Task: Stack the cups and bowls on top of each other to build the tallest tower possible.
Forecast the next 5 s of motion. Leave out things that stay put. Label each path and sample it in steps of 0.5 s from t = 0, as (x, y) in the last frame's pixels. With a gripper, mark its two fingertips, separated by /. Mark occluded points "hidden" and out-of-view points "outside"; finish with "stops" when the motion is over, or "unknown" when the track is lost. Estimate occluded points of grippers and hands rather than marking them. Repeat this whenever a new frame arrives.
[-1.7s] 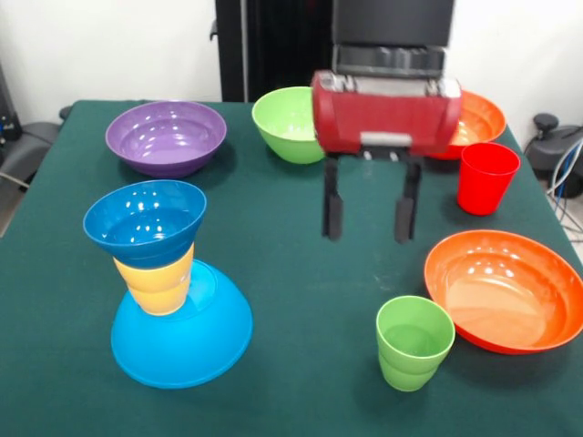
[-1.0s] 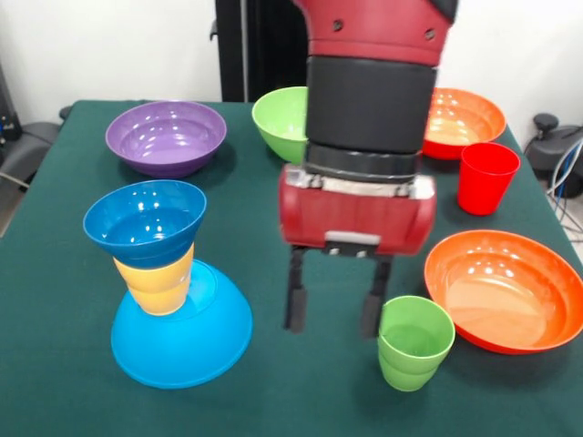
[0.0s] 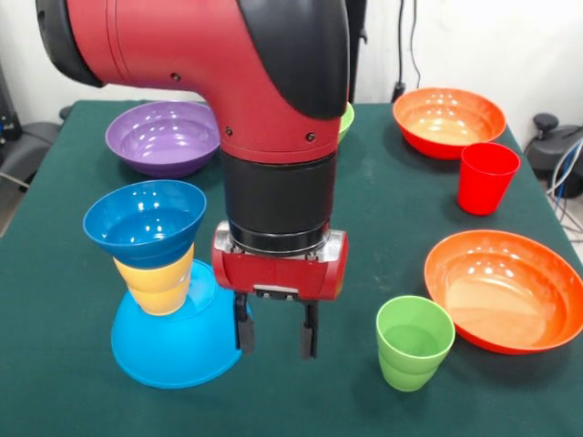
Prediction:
green plastic cup: (414, 342) (414, 342) (414, 342) (414, 342) (414, 342) (414, 342) (414, 342) (414, 343) (416, 345) (417, 350) (433, 354)
gripper: (298, 356)/(252, 350) (315, 354)/(269, 349) (329, 345)/(280, 342) (356, 345)/(305, 343) (383, 355)/(333, 354) (423, 348)/(376, 349) (428, 341)/(382, 342) (426, 354)/(381, 354) (420, 367)/(376, 367) (394, 372)/(349, 370) (380, 363)/(337, 360)

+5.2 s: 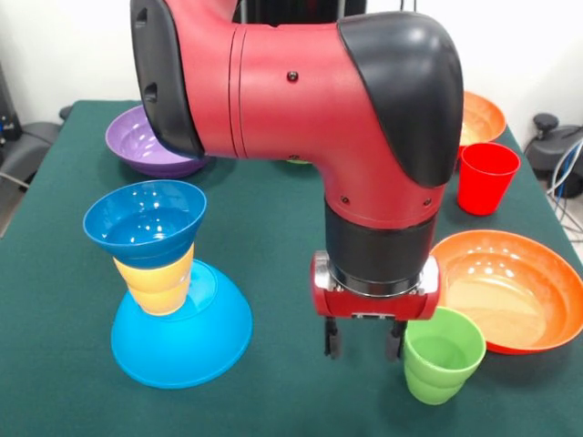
gripper: (385, 360)/(341, 358) (408, 339)/(362, 337) (418, 319)/(370, 317) (411, 339)/(364, 337) (402, 364)/(358, 362) (407, 365)/(363, 363) (418, 341)/(373, 340) (423, 335)/(375, 334) (418, 344)/(373, 342) (421, 348)/(378, 347) (431, 354)/(388, 353)

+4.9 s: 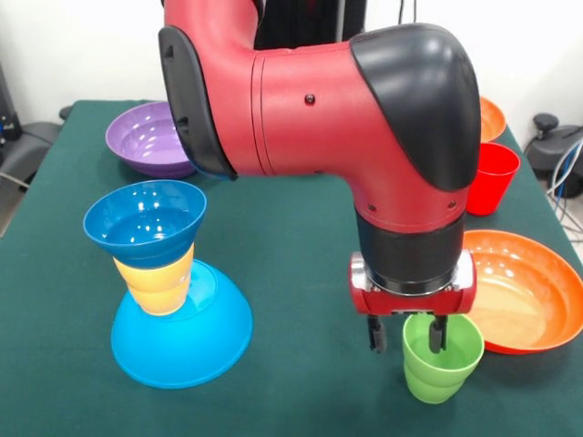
green plastic cup: (442, 354) (450, 363) (452, 359) (429, 284) (337, 164) (200, 82) (112, 62) (103, 75) (129, 96) (143, 99) (133, 112)
gripper: (430, 350)/(387, 350) (414, 367)/(414, 367) (417, 376)/(417, 376) (403, 292)/(403, 292) (309, 164)/(309, 164) (160, 70)/(160, 70) (78, 49)/(78, 49) (71, 74)/(71, 74) (103, 96)/(103, 96) (110, 93)/(110, 93) (104, 103)/(104, 103)

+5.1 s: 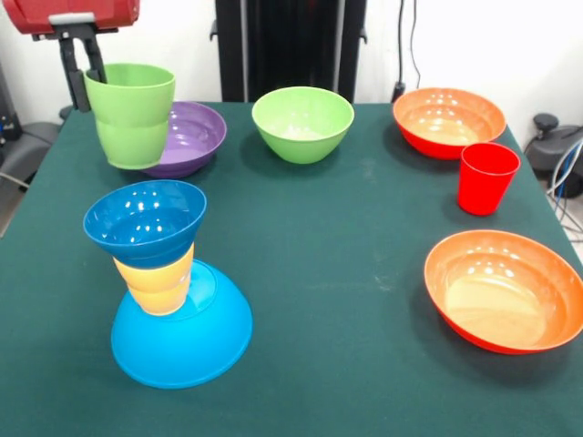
green plastic cup: (131, 115) (131, 128) (140, 140) (143, 147) (139, 150) (136, 153) (134, 157) (133, 160) (135, 165) (139, 170) (140, 171)
gripper: (99, 107)/(99, 107) (97, 124)/(97, 124) (111, 135)/(111, 135) (111, 141)/(111, 141) (106, 145)/(106, 145) (105, 145)/(105, 145) (101, 152)/(101, 152) (100, 153)/(100, 153) (100, 160)/(100, 160) (107, 166)/(107, 166) (108, 166)/(108, 166)

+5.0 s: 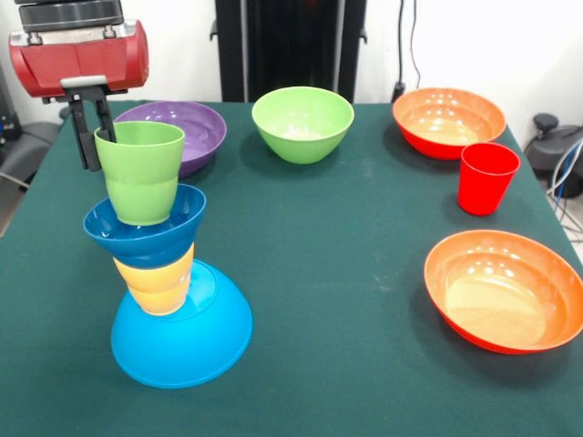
green plastic cup: (140, 171) (141, 171) (144, 172) (146, 173) (147, 174) (146, 175) (145, 175) (142, 175) (138, 176) (141, 178) (151, 184)
gripper: (108, 166)/(108, 166) (108, 166)/(108, 166) (111, 167)/(111, 167) (113, 168)/(113, 168) (114, 169)/(114, 169) (113, 169)/(113, 169) (112, 170)/(112, 170) (111, 169)/(111, 169) (102, 168)/(102, 168) (108, 171)/(108, 171) (120, 179)/(120, 179)

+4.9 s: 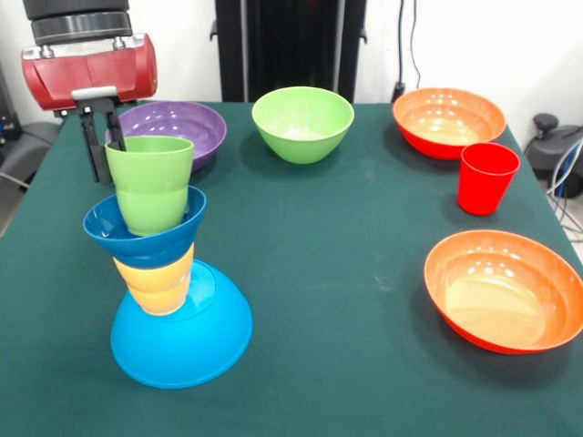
green plastic cup: (150, 184) (153, 185) (160, 188) (143, 203) stops
gripper: (119, 178)/(119, 178) (122, 179)/(122, 179) (128, 183)/(128, 183) (148, 181)/(106, 187) (150, 181)/(105, 188) (152, 177)/(106, 183) (151, 149)/(103, 154) (126, 104)/(76, 107) (117, 63)/(64, 67) (195, 60)/(141, 64) (306, 92)/(256, 100)

